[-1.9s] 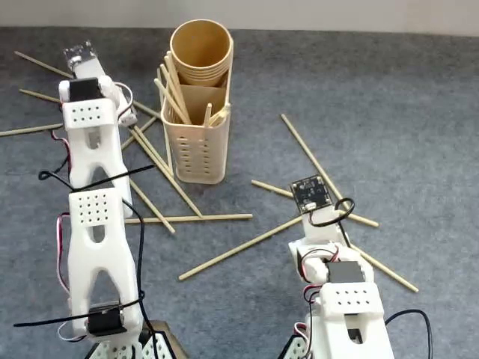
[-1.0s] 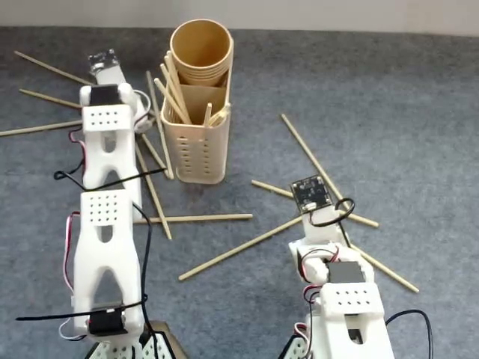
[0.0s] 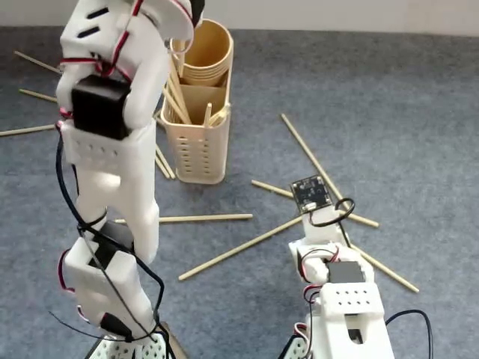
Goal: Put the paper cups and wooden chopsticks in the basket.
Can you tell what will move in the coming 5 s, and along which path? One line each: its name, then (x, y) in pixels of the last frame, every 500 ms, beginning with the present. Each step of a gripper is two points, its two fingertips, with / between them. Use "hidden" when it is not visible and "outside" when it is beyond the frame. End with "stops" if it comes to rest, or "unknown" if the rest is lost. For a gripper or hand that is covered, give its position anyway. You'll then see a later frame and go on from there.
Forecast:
wooden chopstick: (182, 36) (188, 82) (187, 120) stops
wooden chopstick: (315, 162) (315, 162) (315, 162) (315, 162) (315, 162) (319, 180) (311, 174) hidden (207, 49) (211, 59) (217, 76)
wooden chopstick: (315, 203) (315, 203) (315, 203) (315, 203) (315, 203) (320, 196) (317, 182) hidden (206, 105) (202, 104) (197, 102)
left gripper: (185, 31)/(178, 31) (179, 35)/(151, 33) (152, 62)/(120, 63) (118, 140)/(85, 143) (102, 180)/(74, 182) (100, 185)/(73, 188) stops
right gripper: (305, 254)/(337, 247) (305, 254)/(337, 247) (311, 241)/(340, 230) (326, 207)/(347, 188) (317, 208)/(334, 179) (320, 202)/(328, 189) (311, 169)/(318, 163) (268, 81)/(275, 79) (222, 49)/(234, 47) (227, 89)/(244, 83) (267, 152)/(286, 140)

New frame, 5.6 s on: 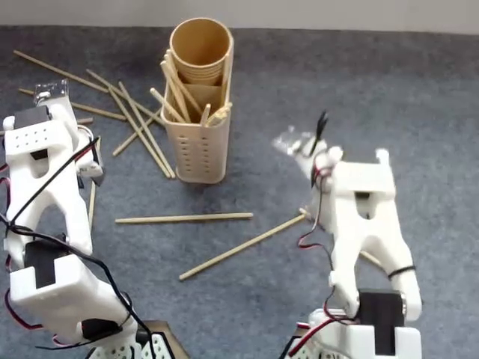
wooden chopstick: (358, 251) hidden hidden hidden hidden hidden (207, 121) (207, 121) (207, 121) hidden (207, 121)
wooden chopstick: (242, 248) (239, 249) (237, 250) (237, 250) (237, 250) (237, 250) (237, 250) (238, 253) (234, 229) (176, 37) (184, 37)
left gripper: (100, 185)/(73, 188) (100, 185)/(73, 188) (100, 185)/(73, 188) (100, 185)/(73, 188) (100, 184)/(73, 187) (100, 183)/(73, 186) (55, 182)/(33, 189) (2, 199)/(0, 209) stops
right gripper: (314, 228)/(337, 209) (328, 208)/(343, 195) (342, 187)/(350, 182) (306, 164)/(315, 157) (256, 141)/(271, 129) (207, 117)/(227, 101) (214, 242)/(214, 215) (234, 267)/(229, 248) (226, 234)/(227, 227) (174, 40)/(181, 36) (180, 27)/(187, 24)

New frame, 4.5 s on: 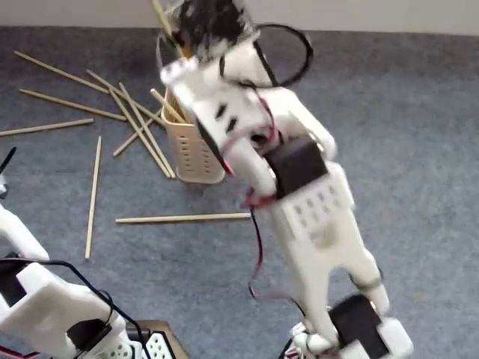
wooden chopstick: (94, 197) (94, 197) (94, 197) (87, 187) (58, 146) hidden hidden hidden (203, 116) stops
wooden chopstick: (176, 37) (184, 37) (182, 101) stops
left gripper: (5, 197)/(0, 208) (3, 198)/(0, 209) (53, 193)/(37, 199) (104, 187)/(80, 186) (73, 120)/(66, 121) (126, 42)/(119, 41) (187, 42)/(178, 41) (116, 35)/(96, 37) (60, 30)/(31, 34) outside outside
right gripper: (174, 40)/(181, 36) (180, 27)/(187, 24) (183, 65)/(212, 54) (194, 98)/(223, 78) (262, 99)/(296, 81) (303, 163)/(339, 149) (286, 216)/(316, 206) (281, 209)/(311, 198) (263, 209)/(287, 194) (203, 230)/(203, 203) (196, 237)/(193, 217)

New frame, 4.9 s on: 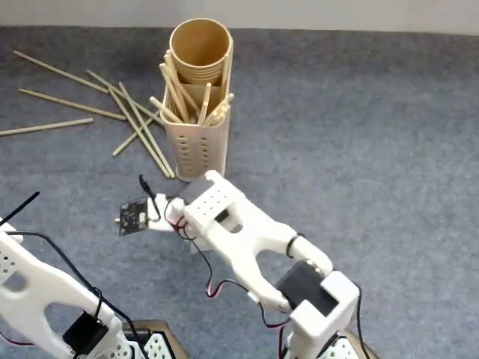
wooden chopstick: (203, 116) (204, 113) (207, 97) hidden hidden hidden (206, 114) stops
wooden chopstick: (207, 121) (208, 119) (210, 109) hidden hidden hidden (207, 121) stops
wooden chopstick: (184, 218) (174, 197) (136, 56) (152, 48) hidden hidden (209, 113) stops
left gripper: outside outside outside outside outside (58, 121)/(32, 135) (87, 124)/(61, 140) (75, 135)/(49, 152) (109, 126)/(79, 137) (145, 132)/(126, 135) (116, 118)/(105, 120)
right gripper: (197, 239)/(193, 214) (188, 207)/(189, 201) (158, 89)/(164, 84) (157, 61)/(163, 56) (170, 78)/(191, 65) (203, 126)/(227, 107) (243, 191)/(267, 171) (256, 247)/(279, 226) (257, 256)/(282, 236) (259, 262)/(284, 242) (259, 262)/(284, 242)

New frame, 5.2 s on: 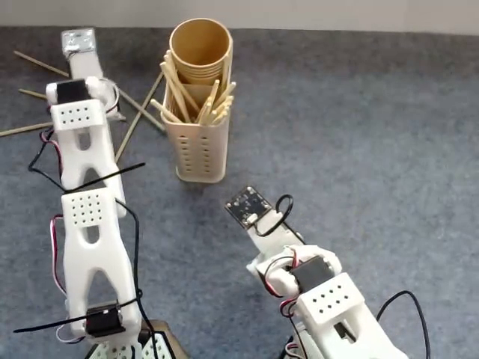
wooden chopstick: hidden hidden (207, 49) (204, 46) (234, 76) (283, 141) (286, 169) (286, 169) (284, 169) (293, 99) (204, 41)
wooden chopstick: hidden hidden (201, 49) (199, 46) (205, 55) (218, 70) stops
left gripper: (105, 112)/(97, 114) (160, 47)/(152, 46) (202, 44)/(194, 42) (207, 43)/(198, 42) (197, 41)/(180, 39) (183, 44)/(153, 41) (128, 66)/(99, 67) (28, 105)/(4, 117) (9, 136)/(0, 147) stops
right gripper: (259, 262)/(284, 242) (254, 265)/(277, 244) (253, 266)/(275, 244) (253, 266)/(275, 244) (253, 266)/(275, 244) (265, 253)/(290, 235) (283, 217)/(312, 207) (284, 181)/(307, 175) (280, 171)/(288, 169) (291, 105)/(299, 103) (198, 19)/(207, 17)

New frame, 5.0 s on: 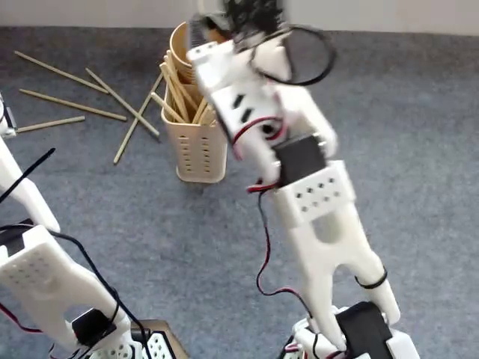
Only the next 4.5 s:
wooden chopstick: (182, 122) (182, 122) (182, 118) (182, 115) (182, 114) (183, 111) stops
wooden chopstick: (204, 41) (196, 52) (225, 69) (231, 76) (232, 76) (230, 78) (225, 79) stops
wooden chopstick: (33, 128) (33, 128) (33, 128) (33, 128) hidden hidden (74, 11) (121, 36) (168, 40) (184, 34)
wooden chopstick: (73, 105) (73, 105) (73, 105) (76, 103) (81, 99) stops
left gripper: (9, 138)/(0, 149) (11, 146)/(0, 156) (30, 138)/(13, 150) (59, 137)/(42, 147) (47, 118)/(40, 121) (60, 58)/(53, 59) (86, 21)/(78, 19) (124, 53)/(115, 51) (171, 48)/(163, 48) (187, 31)/(180, 31)
right gripper: (198, 19)/(207, 17) (192, 62)/(201, 59) (193, 89)/(218, 77) (192, 107)/(217, 91) (197, 112)/(223, 95) (229, 121)/(255, 102) (270, 154)/(299, 140) (278, 193)/(307, 182) (272, 207)/(301, 195) (270, 209)/(299, 196)

